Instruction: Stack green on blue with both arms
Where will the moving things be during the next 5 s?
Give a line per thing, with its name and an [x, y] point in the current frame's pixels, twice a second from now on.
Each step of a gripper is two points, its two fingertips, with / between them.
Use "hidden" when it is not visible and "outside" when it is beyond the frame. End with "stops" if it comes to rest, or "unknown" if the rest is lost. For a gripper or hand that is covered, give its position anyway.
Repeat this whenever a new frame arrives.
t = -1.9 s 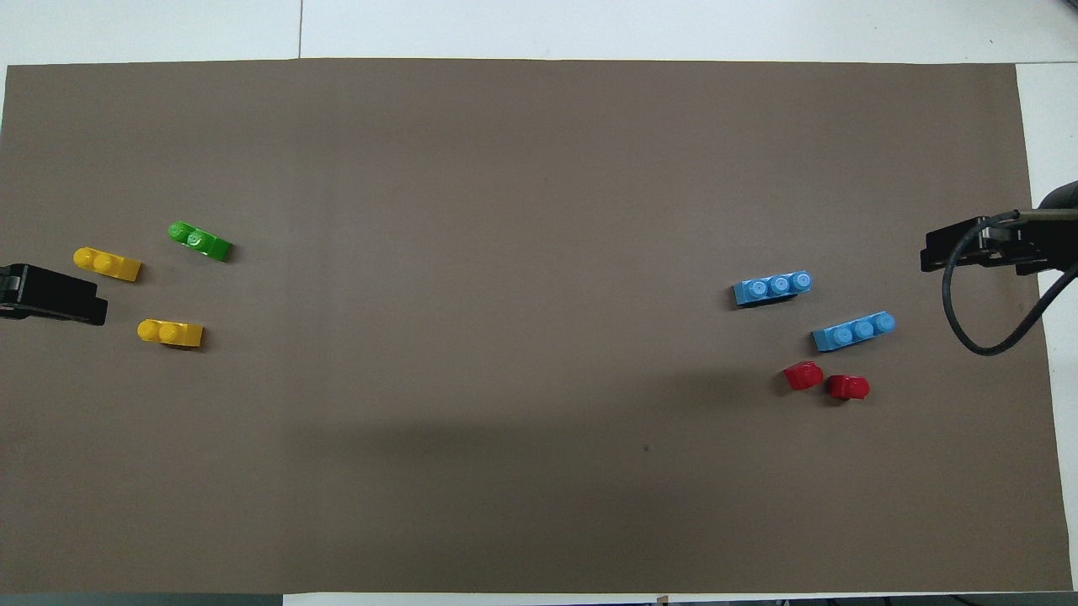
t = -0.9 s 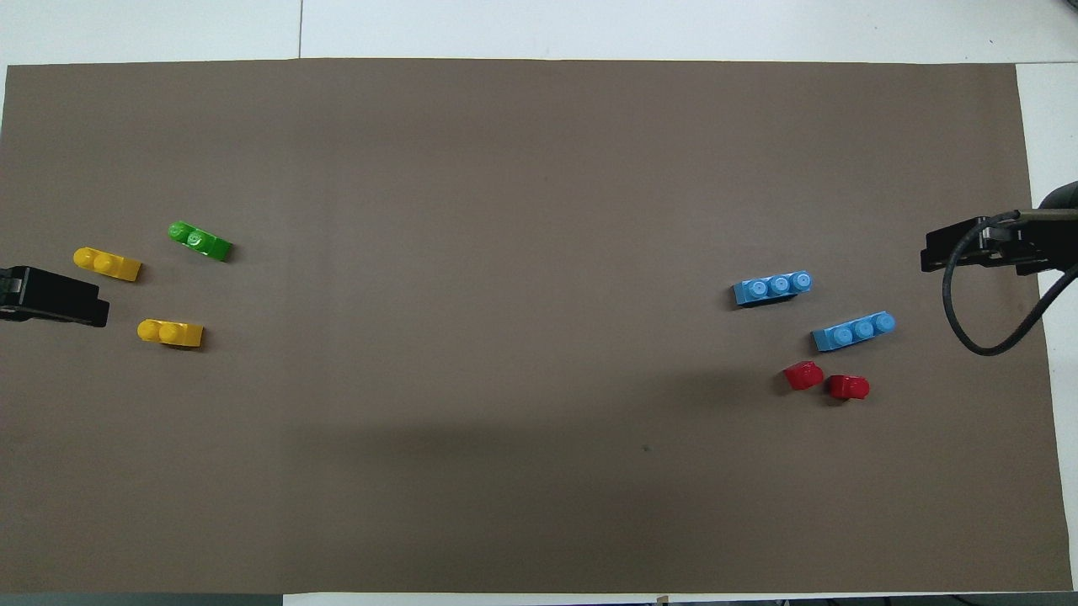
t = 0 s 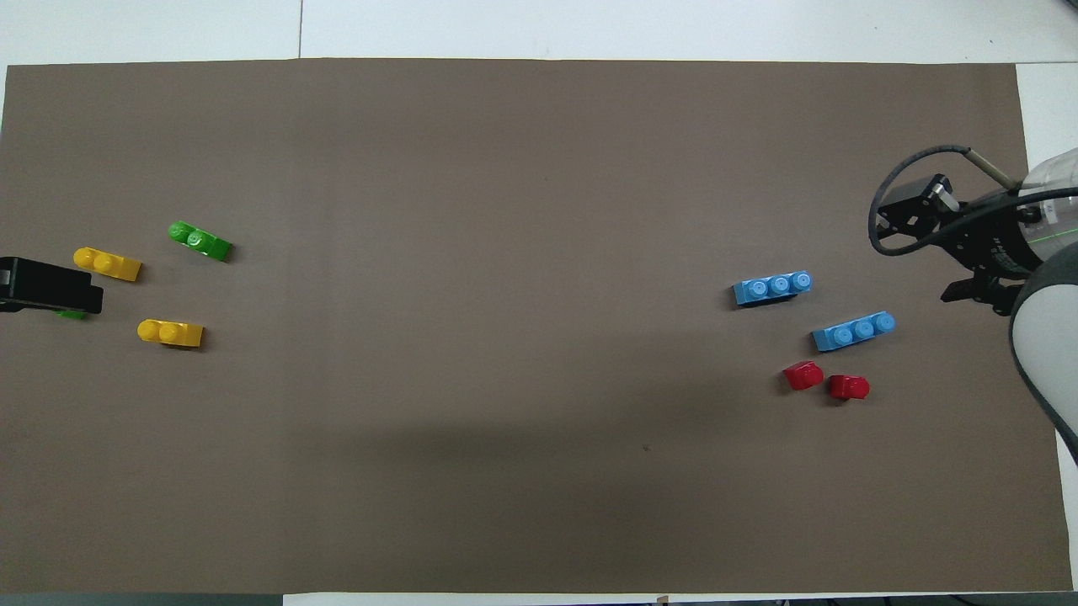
blue brick: [773, 290] [773, 290] [773, 290] [773, 290] [773, 290] [773, 290] [773, 290] [773, 290] [778, 296] [667, 302] [573, 312]
robot's left gripper: [88, 300]/outside [53, 332]/outside [66, 353]/outside [54, 354]/outside [82, 309]/outside [87, 260]/[29, 332] [128, 220]/[87, 286] [150, 216]/[110, 274] [173, 214]/[139, 268] [169, 191]/[145, 248] [180, 204]/[159, 259]
robot's right gripper: [938, 290]/[874, 232] [876, 289]/[845, 218] [859, 301]/[844, 233] [832, 297]/[822, 233] [816, 303]/[803, 243] [809, 315]/[792, 257] [802, 318]/[789, 261] [794, 317]/[783, 270] [790, 301]/[785, 280] [724, 286]/[717, 261] [583, 326]/[581, 301]

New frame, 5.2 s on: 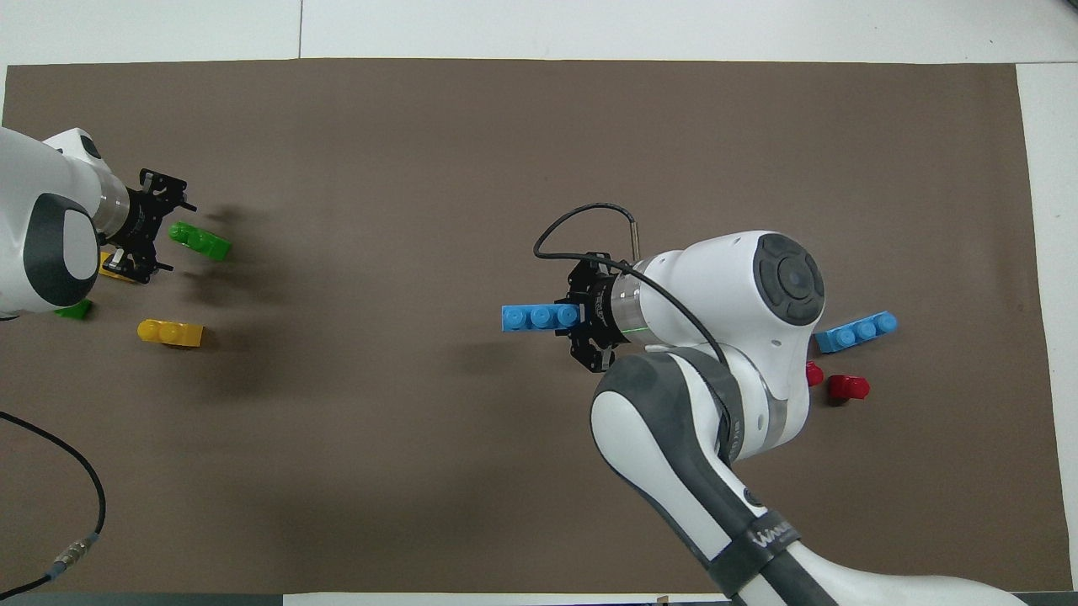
blue brick: [541, 316] [537, 332] [529, 344] [525, 349] [518, 355] [518, 358] stops
green brick: [199, 241] [199, 241] [199, 241] [208, 235] [315, 254] [432, 301] [481, 340] [491, 356] [497, 361] stops
robot's left gripper: [185, 208]/[164, 263] [191, 212]/[174, 261] [190, 227]/[183, 246] [189, 220]/[182, 242] [317, 235]/[314, 260] [428, 290]/[429, 314] [468, 330]/[472, 354] [477, 351]/[481, 374] [481, 353]/[485, 376] stops
robot's right gripper: [562, 330]/[561, 305] [557, 343]/[556, 319] [546, 353]/[547, 331] [542, 357]/[542, 335] [531, 365]/[531, 343] stops

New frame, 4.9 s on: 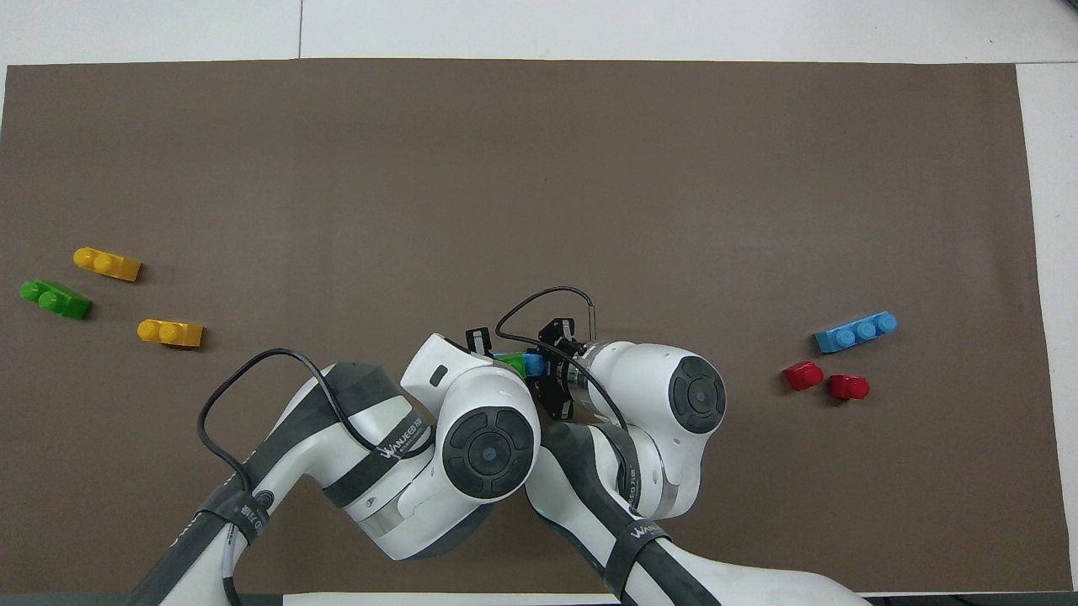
robot's left gripper: [483, 357]/[488, 379] [485, 353]/[488, 375] [448, 307]/[458, 363] [394, 276]/[408, 339] [308, 241]/[313, 309] [218, 217]/[191, 283] [156, 212]/[92, 261] [143, 221]/[58, 250] [130, 232]/[39, 254] [123, 246]/[30, 269] [133, 262]/[34, 282]
robot's right gripper: [531, 373]/[531, 352] [532, 373]/[532, 351] [547, 372]/[548, 338] [589, 370]/[590, 322] [693, 358]/[669, 301] [785, 340]/[737, 294] [869, 315]/[799, 298] [928, 293]/[848, 293] [954, 267]/[870, 271] [970, 255]/[885, 258] [990, 245]/[902, 252]

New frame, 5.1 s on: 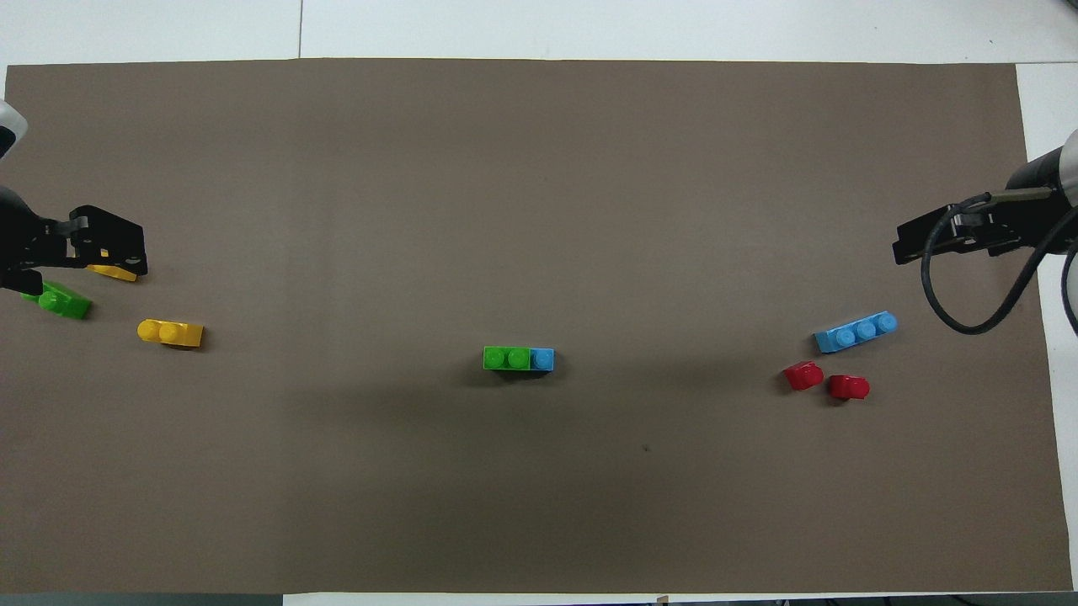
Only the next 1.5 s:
robot's left gripper: [134, 264]/[36, 283] [94, 263]/outside [83, 292]/outside [97, 281]/outside
robot's right gripper: [988, 245]/[901, 252] [1023, 247]/[934, 251] [1056, 258]/[965, 257] [1058, 259]/[966, 259]

